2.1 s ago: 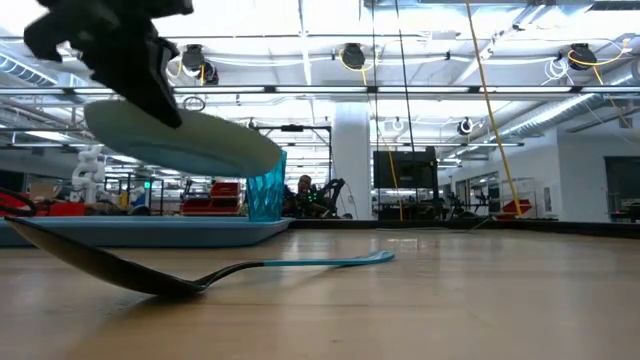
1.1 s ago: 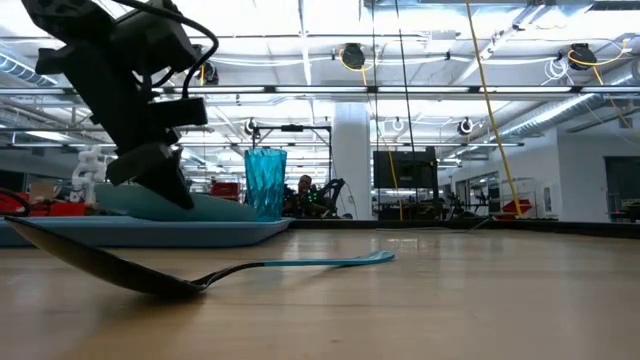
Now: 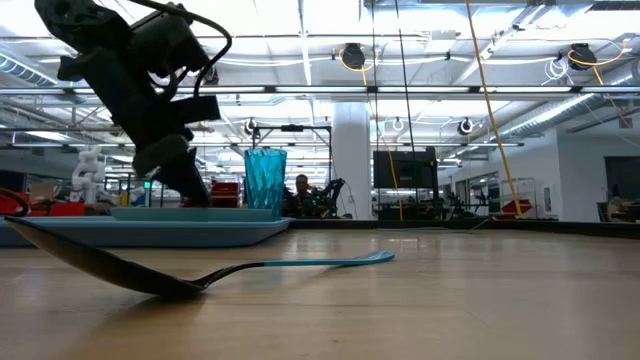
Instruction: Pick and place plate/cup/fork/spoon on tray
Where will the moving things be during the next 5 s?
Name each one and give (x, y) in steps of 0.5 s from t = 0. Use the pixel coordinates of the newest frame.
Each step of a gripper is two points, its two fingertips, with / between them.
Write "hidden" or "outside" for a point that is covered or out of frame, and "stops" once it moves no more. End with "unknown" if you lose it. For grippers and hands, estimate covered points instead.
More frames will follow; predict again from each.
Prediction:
fork with light blue handle: (438, 229) (438, 229) (438, 229) (438, 229) (438, 229) (438, 229) (438, 229) (438, 229) (427, 229) (399, 214) (364, 181)
robot's left gripper: (210, 200)/(210, 204) (247, 143)/(245, 142) (275, 95)/(271, 94) (282, 100)/(279, 99) (295, 82)/(292, 80) (294, 85)/(292, 83) (294, 84)/(292, 80) (292, 74)/(290, 68) (291, 72)/(288, 65) (302, 102)/(298, 98) (318, 133)/(318, 133)
robot's right gripper: outside (394, 2)/(391, 11) (394, 87)/(399, 89) (405, 145)/(410, 145) (401, 185)/(405, 182) (417, 208)/(424, 205) (429, 219)/(437, 216) (440, 229)/(442, 227) (425, 226)/(425, 226) (404, 214)/(404, 214) (381, 179)/(381, 179)

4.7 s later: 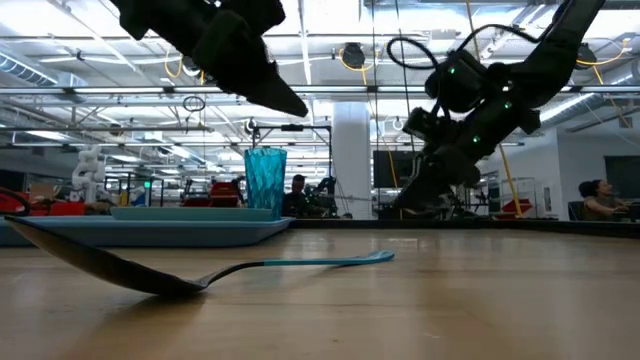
fork with light blue handle: (386, 206) (350, 164) (344, 144) (344, 147) (342, 152) (341, 152) (340, 151) (338, 148) (327, 149) (270, 153) (194, 141)
robot's left gripper: (307, 112)/(304, 109) (328, 130)/(331, 131) (328, 134)/(330, 136) (330, 133)/(335, 132) (323, 148)/(325, 146) (322, 149)/(325, 147) (322, 148)/(324, 148) (321, 150)/(322, 149) (321, 150)/(322, 150) (279, 154)/(279, 154) (191, 119)/(190, 119)
robot's right gripper: (398, 201)/(398, 201) (371, 166)/(371, 166) (358, 143)/(358, 143) (354, 155)/(354, 155) (351, 153)/(351, 153) (349, 152)/(349, 152) (350, 152)/(350, 152) (347, 148)/(347, 148) (347, 147)/(347, 147) (355, 92)/(353, 93) (381, 36)/(376, 41)

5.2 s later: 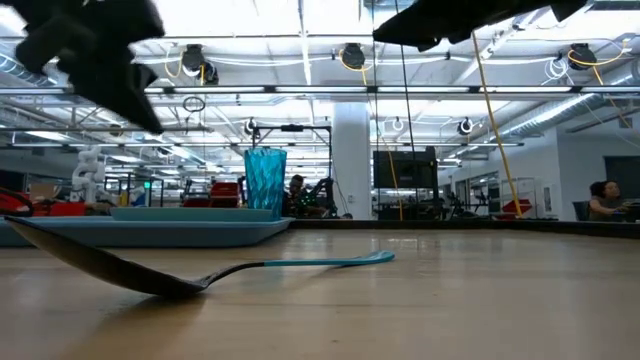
fork with light blue handle: (162, 135) (155, 169) (147, 202) hidden hidden hidden hidden hidden hidden hidden hidden
robot's left gripper: (163, 135)/(162, 135) (140, 193)/(138, 194) (142, 211)/(139, 212) (142, 223)/(139, 224) (142, 234)/(138, 238) (143, 228)/(136, 232) (117, 232)/(109, 236) (117, 222)/(116, 222) (100, 226)/(100, 226) (112, 233)/(111, 233) (133, 227)/(133, 227)

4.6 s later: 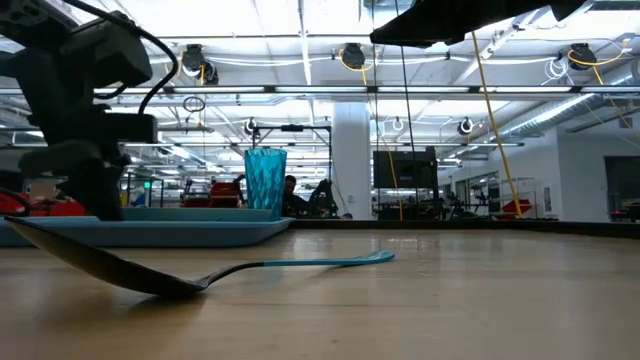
metal spoon with blue handle: (175, 266) (175, 266) (175, 266) (175, 266) (175, 266) (175, 266) (191, 260) (210, 252) (210, 252) (199, 252) (186, 253)
robot's left gripper: (122, 229)/(122, 230) (134, 230)/(134, 230) (147, 238)/(147, 238) (182, 184)/(182, 184) (224, 98)/(224, 98) (246, 92)/(238, 92) (231, 72)/(220, 71) (247, 165)/(235, 171) (278, 168)/(250, 186) (298, 226)/(255, 256) (269, 178)/(236, 198)
robot's right gripper: (378, 31)/(374, 34) (378, 31)/(374, 34) (378, 31)/(374, 34) (378, 31)/(374, 35) (378, 84)/(371, 90) (390, 183)/(376, 193) (371, 261)/(365, 261) (346, 200)/(344, 199) (390, 114)/(388, 115) (410, 113)/(407, 114) (406, 106)/(403, 107)

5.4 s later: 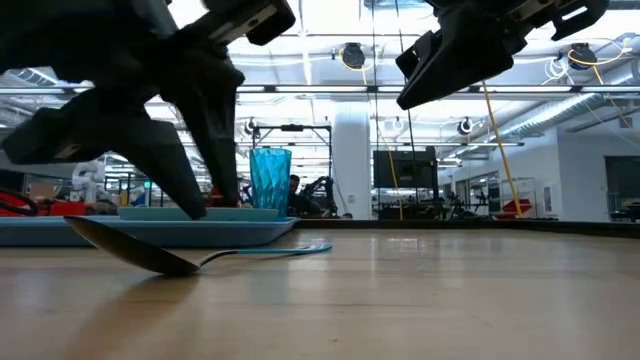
metal spoon with blue handle: (180, 253) (180, 253) (179, 253) (178, 253) (197, 236) (262, 172) (304, 219) (329, 250) (330, 250) (325, 250) (320, 226)
robot's left gripper: (235, 199)/(207, 214) (237, 209)/(217, 222) (231, 223)/(212, 234) (244, 264)/(225, 271) (249, 263)/(244, 266) (303, 201)/(295, 208) (308, 216)/(300, 223) (312, 209)/(299, 217) (325, 224)/(288, 245) (298, 259)/(283, 265) (310, 253)/(306, 255)

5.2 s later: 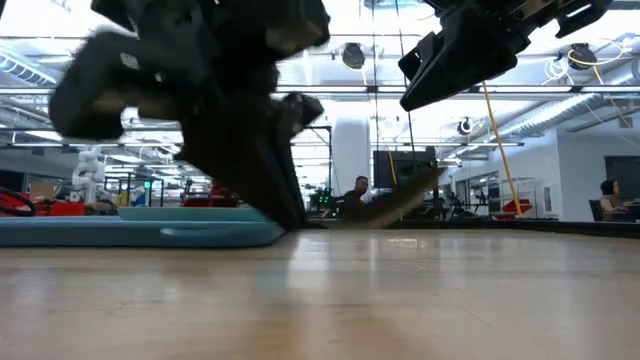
metal spoon with blue handle: (318, 216) (244, 113) (176, 152) (139, 201) (128, 215) stops
robot's left gripper: (299, 222)/(298, 222) (233, 122)/(231, 122) (174, 156)/(172, 157) (150, 211)/(149, 211) (137, 227)/(134, 229) (137, 229)/(133, 231) (160, 198)/(148, 204) (238, 48)/(236, 45) (216, 24)/(214, 20) (222, 30)/(221, 30) (219, 64)/(219, 64)
robot's right gripper: (415, 100)/(412, 102) (415, 100)/(412, 102) (415, 100)/(413, 102) (414, 99)/(412, 101) (414, 99)/(411, 101) (414, 99)/(411, 101) (413, 100)/(411, 101) (403, 41)/(402, 42) (386, 48)/(386, 48) (394, 83)/(394, 83) (418, 110)/(418, 110)

